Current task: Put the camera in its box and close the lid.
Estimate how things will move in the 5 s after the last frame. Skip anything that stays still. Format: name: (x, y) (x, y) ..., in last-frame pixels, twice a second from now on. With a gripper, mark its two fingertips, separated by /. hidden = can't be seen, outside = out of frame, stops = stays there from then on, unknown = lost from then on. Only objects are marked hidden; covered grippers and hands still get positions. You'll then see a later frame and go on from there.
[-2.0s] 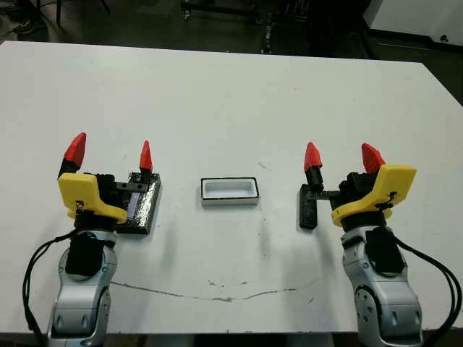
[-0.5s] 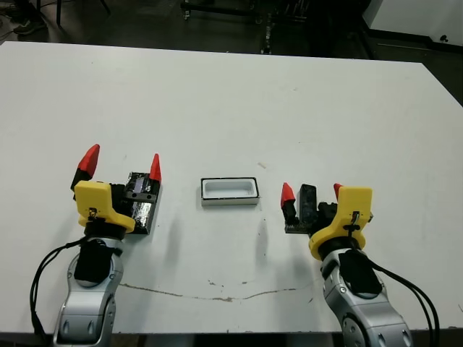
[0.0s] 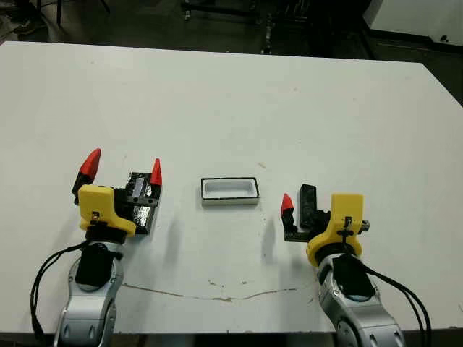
small black camera: (308, 207) (308, 207) (308, 207) (308, 207) (309, 206) (311, 204) (318, 129) (294, 90) (263, 116) (252, 140) (241, 163)
right gripper: (285, 194)/(335, 195) (287, 199)/(332, 201) (289, 205)/(329, 207) (295, 209)/(323, 212) (299, 210)/(319, 212) (302, 209)/(321, 211) (309, 141)/(334, 137) (293, 106)/(312, 90) (269, 128)/(278, 108) (259, 150)/(264, 130) (248, 172)/(251, 152)

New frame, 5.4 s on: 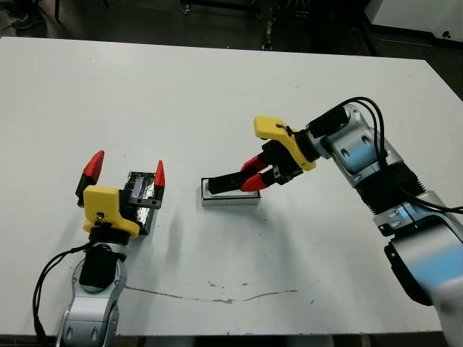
left gripper: (102, 151)/(161, 160) (103, 151)/(161, 161) (103, 153)/(161, 162) (103, 154)/(161, 163) (103, 156)/(161, 164) (103, 156)/(161, 165) (103, 156)/(160, 165) (102, 156)/(159, 164) (99, 154)/(157, 164) (95, 153)/(154, 165) (102, 161)/(157, 176)
right gripper: (240, 189)/(240, 170) (239, 190)/(239, 171) (238, 191)/(237, 172) (236, 193)/(235, 174) (234, 194)/(232, 176) (229, 198)/(226, 176) (230, 179)/(234, 151) (236, 144)/(252, 109) (270, 134)/(286, 108) (324, 139)/(330, 133) (332, 151)/(336, 149)

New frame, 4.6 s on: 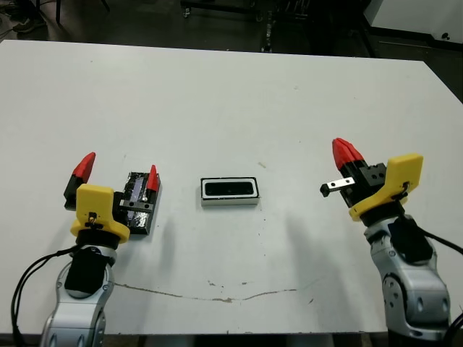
glossy black box lid: (139, 203) (139, 203) (139, 203) (139, 203) (139, 203) (138, 203) (135, 203) (135, 203) (135, 203) (138, 202) (146, 184)
left gripper: (94, 153)/(153, 165) (103, 163)/(158, 179) (106, 163)/(158, 179) (111, 164)/(161, 179) (113, 166)/(162, 182) (113, 172)/(161, 186) (112, 184)/(160, 194) (112, 196)/(157, 208) (114, 197)/(154, 213) (120, 196)/(151, 213) (129, 177)/(155, 195)
right gripper: (334, 140)/(339, 138) (331, 153)/(336, 152) (328, 156)/(333, 155) (325, 158)/(329, 156) (323, 159)/(327, 157) (321, 159)/(326, 158) (320, 160)/(324, 159) (319, 161)/(324, 160) stops

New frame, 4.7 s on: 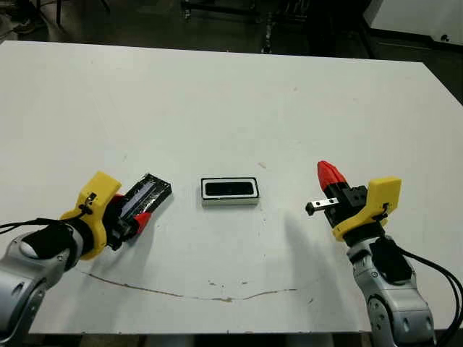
glossy black box lid: (140, 202) (150, 171) (164, 148) (186, 155) (195, 168) (199, 173) (203, 177) (207, 181) (209, 184) stops
left gripper: (123, 196)/(150, 213) (134, 164)/(158, 184) (148, 140)/(169, 162) (174, 144)/(190, 169) (185, 158)/(197, 182) (190, 162)/(200, 186) (194, 166)/(203, 190) (198, 170)/(206, 194) (199, 172)/(208, 197) stops

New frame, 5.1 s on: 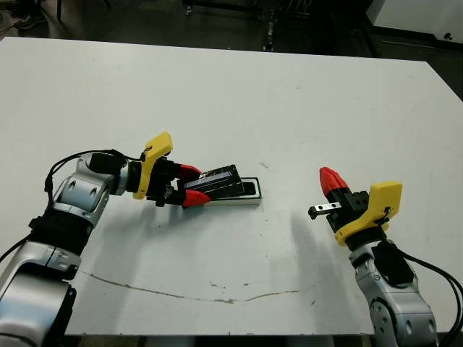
glossy black box lid: (212, 185) (215, 184) (226, 185) (232, 187) (236, 188) (237, 188) (239, 188) (239, 189) (239, 190) (238, 192) (233, 191)
left gripper: (202, 173)/(211, 199) (205, 173)/(213, 199) (216, 173)/(224, 200) (225, 173)/(231, 203) (230, 173)/(235, 204) (233, 174)/(239, 205) (236, 173)/(242, 206) (238, 171)/(244, 206) (241, 169)/(247, 206) (245, 166)/(249, 207) (201, 173)/(203, 215)

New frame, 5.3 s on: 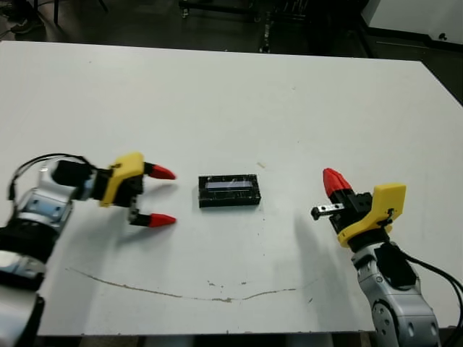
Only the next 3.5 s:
left gripper: (175, 177)/(176, 220) (132, 132)/(158, 167) (179, 103)/(208, 121) (221, 143)/(231, 150) (233, 166)/(236, 168) (233, 172)/(236, 175) (187, 137)/(191, 140) (120, 122)/(124, 123)
right gripper: (324, 170)/(328, 168) (322, 170)/(326, 168) (322, 170)/(326, 168) (322, 170)/(326, 168) (321, 170)/(326, 168) (321, 170)/(326, 168) (321, 169)/(326, 168) (333, 155)/(338, 153)

